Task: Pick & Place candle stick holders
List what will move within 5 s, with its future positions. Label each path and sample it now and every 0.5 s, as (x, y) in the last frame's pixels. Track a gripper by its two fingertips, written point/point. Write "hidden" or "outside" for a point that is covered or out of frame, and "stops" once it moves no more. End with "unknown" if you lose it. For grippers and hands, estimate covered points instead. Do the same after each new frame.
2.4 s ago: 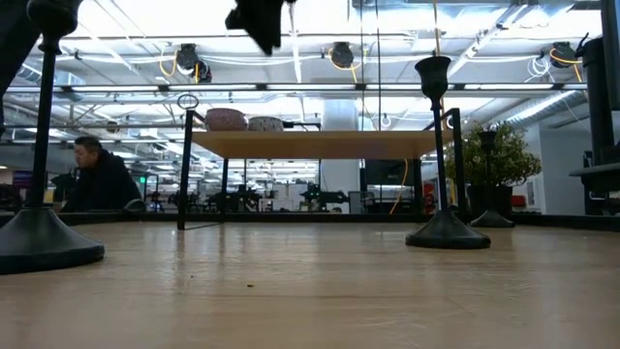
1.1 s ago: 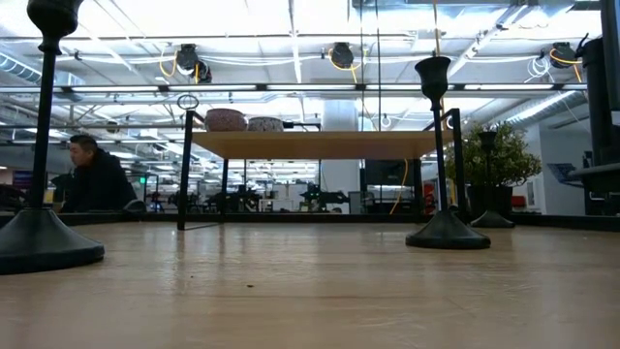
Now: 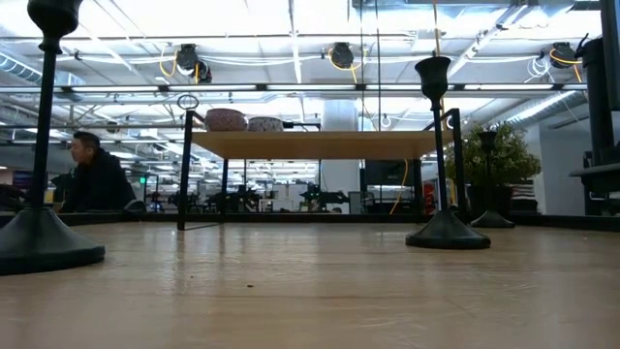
black candlestick holder: (45, 141) (46, 140) (47, 140) (60, 137) (74, 132) (185, 35) (327, 8) (370, 6) (376, 9) (389, 8) (387, 9)
robot's left gripper: outside outside (25, 8)/outside (77, 36)/(91, 31) (111, 41)/(113, 40) outside outside outside outside outside outside

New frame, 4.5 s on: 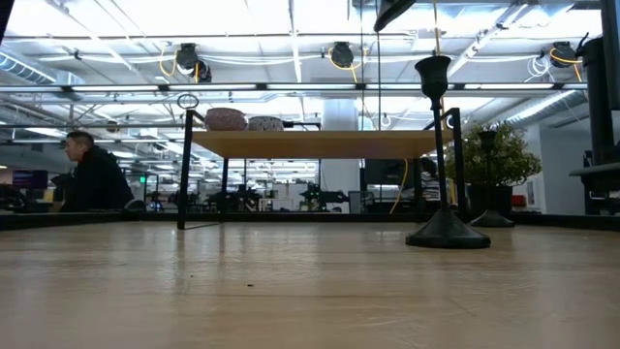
black candlestick holder: (389, 8) (387, 9) (389, 9) (356, 21) (368, 75) (381, 97) (387, 97) (382, 101) (384, 102) stops
robot's left gripper: outside outside outside outside outside outside outside (189, 10)/outside (189, 14)/outside stops
robot's right gripper: outside outside outside (329, 4)/(330, 4) (349, 62)/(350, 62) (370, 86)/(371, 86) (378, 83)/(379, 83) (374, 91)/(374, 92) (375, 90)/(375, 90) (372, 98)/(374, 98) (367, 92)/(376, 94)

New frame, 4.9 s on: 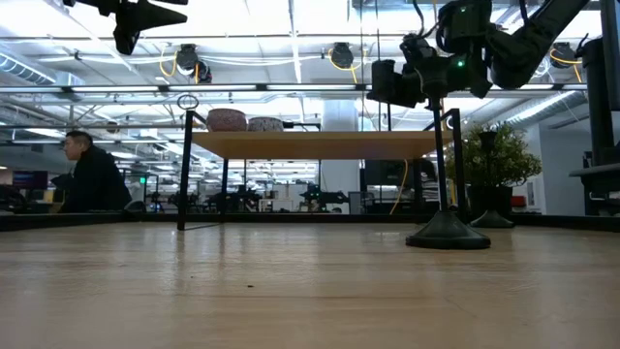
robot's right gripper: (368, 97)/(375, 99) (381, 83)/(395, 86) (423, 68)/(436, 73) (446, 72)/(462, 80) (442, 72)/(455, 82) (484, 59)/(496, 71) (469, 73)/(480, 82) (470, 77)/(486, 82) (482, 97)/(500, 102) (484, 116)/(502, 118) (486, 129)/(504, 130)

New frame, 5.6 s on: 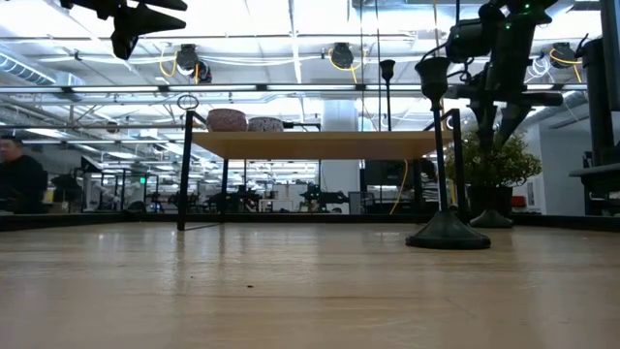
black candlestick holder: (490, 180) (500, 146) (510, 112) (510, 81) (471, 63) (433, 45) (392, 22) (363, 15) (343, 9) (347, 12) (357, 18)
robot's left gripper: (187, 24)/(188, 8) (188, 24)/(188, 7) (188, 22)/(188, 5) (216, 14)/outside outside outside outside outside outside outside outside
robot's right gripper: (497, 157)/(511, 156) (509, 150)/(510, 150) (544, 96)/(545, 96) (528, 43)/(528, 44) (496, 0)/(496, 1) (457, 5)/(457, 6) outside outside outside outside outside

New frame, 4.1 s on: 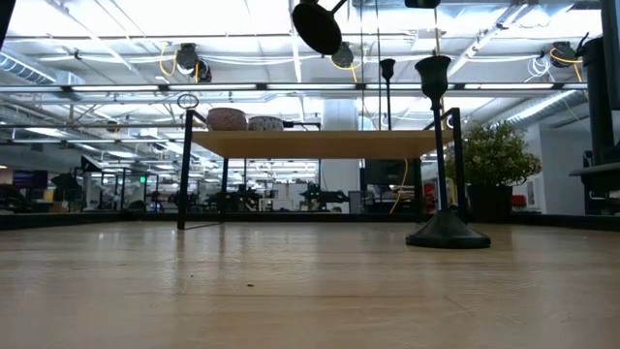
black candlestick holder: (339, 8) (349, 13) (358, 19) (368, 24) (366, 48) (364, 72) (358, 74) (357, 78) (358, 84) (362, 92) (359, 96)
robot's left gripper: outside outside outside outside (384, 40)/(385, 40) (374, 53)/(374, 53) (366, 58)/(367, 57) (364, 63)/(365, 62) (363, 63)/(364, 63) (370, 75)/(371, 74) (367, 84)/(368, 83)

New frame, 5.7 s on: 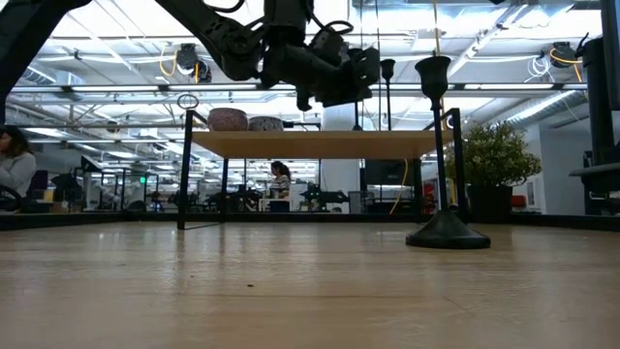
black candlestick holder: (442, 155) (442, 155) (442, 155) (442, 155) (442, 155) (442, 155) (446, 154) (446, 130) (444, 101) (440, 77) (429, 75)
robot's left gripper: (362, 94)/(370, 91) (346, 94)/(364, 88) (321, 77)/(341, 71) (292, 36)/(308, 19) (278, 39)/(293, 19) (221, 7)/outside (174, 36)/(165, 5) (167, 74)/(157, 44) (166, 68)/(152, 37) (166, 67)/(149, 35) (153, 71)/(135, 41)
robot's right gripper: outside outside outside (460, 12)/(453, 23) (441, 30)/(429, 51) (433, 73)/(425, 92) (433, 99)/(429, 116) (444, 112)/(442, 115) (449, 112)/(448, 113) (454, 27)/(454, 29) (425, 10)/(425, 11)

